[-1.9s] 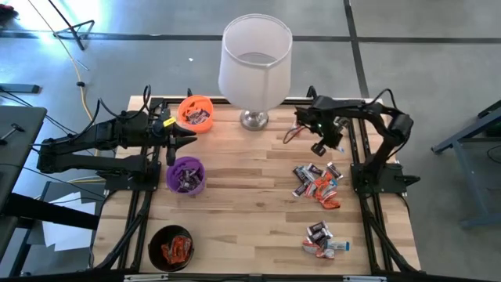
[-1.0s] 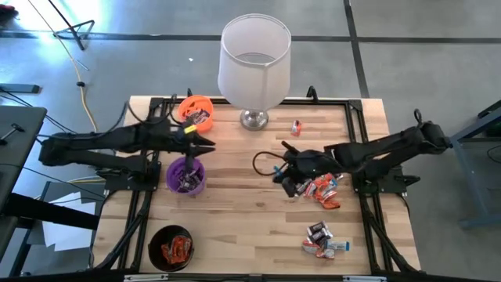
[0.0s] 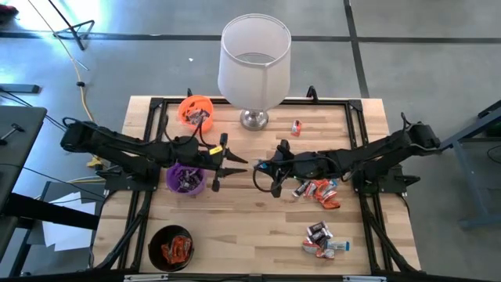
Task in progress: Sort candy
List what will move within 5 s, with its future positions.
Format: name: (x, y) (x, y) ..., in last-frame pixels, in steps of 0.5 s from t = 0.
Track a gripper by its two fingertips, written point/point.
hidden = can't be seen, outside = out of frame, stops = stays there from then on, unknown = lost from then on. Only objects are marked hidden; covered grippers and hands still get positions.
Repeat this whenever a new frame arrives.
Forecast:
blue and white candy bar: (263, 165) (261, 164) (260, 164) (258, 163) (256, 163) (255, 161) (251, 144) (212, 119) (200, 113) stops
robot's left gripper: (248, 164)/(247, 170) (253, 162)/(252, 172) (255, 160)/(253, 171) (255, 159)/(254, 169) (254, 163)/(254, 164) (254, 163)/(254, 163) (253, 145)/(253, 145) (212, 127)/(212, 127) (183, 90)/(183, 90) (193, 97)/(193, 97) (194, 99)/(197, 101)
robot's right gripper: (255, 166)/(255, 166) (254, 165)/(254, 164) (252, 166)/(252, 166) (248, 165)/(248, 165) (248, 165)/(248, 165) (248, 164)/(250, 158) (253, 158)/(256, 149) (274, 148)/(279, 140) (276, 138)/(282, 130) (279, 139)/(284, 132) (282, 141)/(287, 134)

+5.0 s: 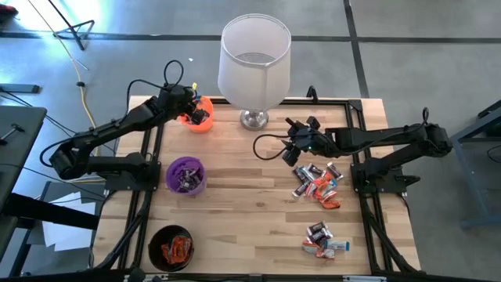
robot's left gripper: (194, 99)/(197, 101) (212, 110)/(214, 113) (227, 140)/(227, 144) (228, 149)/(227, 153) (226, 151)/(225, 155) (226, 151)/(225, 155) (226, 150)/(225, 155) (226, 151)/(225, 155) (223, 151)/(222, 155) (220, 144)/(221, 148) (227, 139)/(227, 144)
robot's right gripper: (282, 141)/(287, 134) (291, 142)/(296, 135) (292, 139)/(296, 132) (294, 133)/(300, 128) (294, 123)/(301, 122) (293, 133)/(300, 132) (292, 131)/(299, 130) (297, 131)/(297, 131) (295, 144)/(295, 144) (282, 163)/(282, 163) (262, 165)/(262, 165)

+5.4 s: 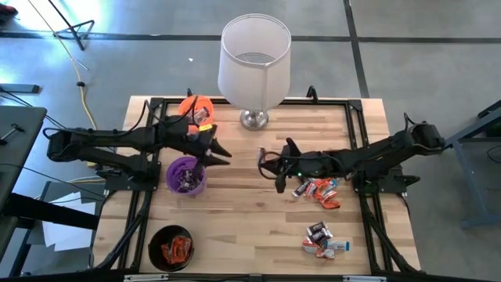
red and silver candy bar: (262, 155) (255, 157) (253, 160) (251, 153) (250, 149) (249, 146) (248, 143) (248, 144) (247, 145) (226, 169) (191, 208)
robot's left gripper: (232, 157)/(230, 163) (239, 168)/(235, 177) (246, 155)/(243, 164) (246, 154)/(244, 163) (247, 145)/(245, 153) (249, 145)/(248, 153) (249, 143)/(248, 152) (249, 145)/(248, 149) (248, 147)/(248, 147) (236, 150)/(236, 150) (192, 207)/(192, 208)
robot's right gripper: (261, 164)/(261, 164) (254, 163)/(254, 163) (252, 169)/(252, 169) (251, 158)/(251, 158) (250, 156)/(250, 156) (251, 149)/(251, 149) (247, 151)/(247, 151) (245, 151)/(245, 151) (245, 153)/(248, 147) (258, 168)/(262, 160) (272, 196)/(275, 189)

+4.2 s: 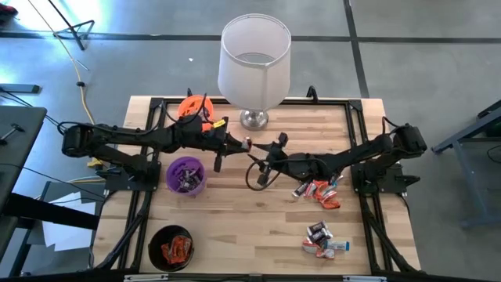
red and silver candy bar: (247, 145) (212, 184) (178, 224) (172, 242) (172, 249) (167, 249) (167, 255) stops
black bowl: (171, 248) (171, 248) (171, 248) (166, 255) stops
robot's left gripper: (248, 148)/(248, 148) (219, 171)/(219, 171) (183, 221)/(183, 221) (179, 245)/(179, 245) (172, 252)/(172, 253) (162, 248)/(162, 248) (160, 255)/(160, 255) (160, 254)/(162, 258) (191, 248)/(192, 254) (239, 190)/(240, 197) (249, 200)/(248, 208)
robot's right gripper: (248, 155)/(252, 146) (264, 185)/(268, 177) (274, 194)/(278, 187) (290, 198)/(294, 192) (295, 214)/(299, 207) (296, 217)/(300, 211) (296, 217)/(300, 211) (296, 217)/(300, 210) (295, 218)/(299, 212) (297, 222)/(302, 216) (295, 217)/(300, 212)

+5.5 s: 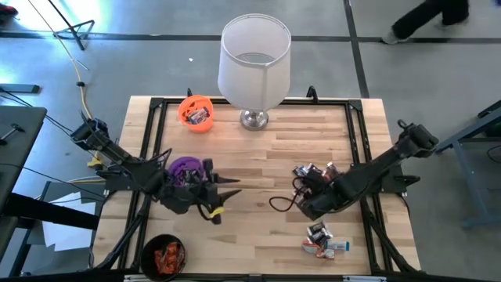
orange wrapped candy: hidden hidden hidden hidden hidden hidden hidden (272, 191) (258, 183) (248, 179) (244, 178)
robot's left gripper: (240, 182)/(241, 189) (236, 177)/(237, 185) (229, 177)/(229, 184) (229, 178)/(230, 185) (229, 179)/(230, 186) (229, 180)/(230, 187) (229, 180)/(229, 187) (237, 179)/(238, 186) (243, 181)/(243, 189) (244, 178)/(244, 186) (245, 174)/(246, 181)
robot's right gripper: (306, 194)/(311, 188) (324, 187)/(331, 182) (330, 203)/(337, 199) (332, 208)/(335, 201) (331, 208)/(334, 202) (330, 208)/(330, 208) (298, 205)/(298, 205) (268, 195)/(268, 195) (257, 183)/(257, 183) (246, 182)/(246, 182) (242, 181)/(242, 181)

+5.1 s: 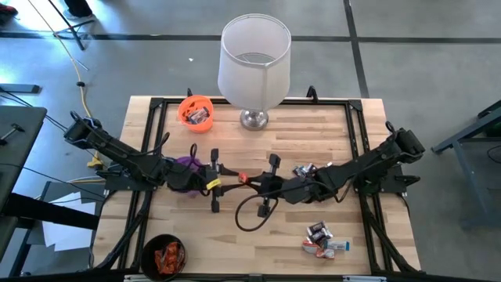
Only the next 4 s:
orange wrapped candy: (243, 178) (243, 179) (243, 178) (243, 177) (231, 186) (191, 232) (176, 250) (172, 252) (171, 256)
robot's left gripper: (245, 174)/(246, 181) (245, 178)/(245, 178) (245, 179)/(245, 179) (244, 177)/(244, 177) (240, 181)/(240, 181) (189, 237)/(189, 237) (157, 246)/(157, 246) (159, 252)/(161, 253) (176, 249)/(178, 251)
robot's right gripper: (242, 181)/(242, 181) (242, 182)/(242, 181) (243, 184)/(243, 182) (246, 188)/(248, 178) (268, 184)/(272, 172) (281, 184)/(286, 173) (285, 181)/(292, 171) stops

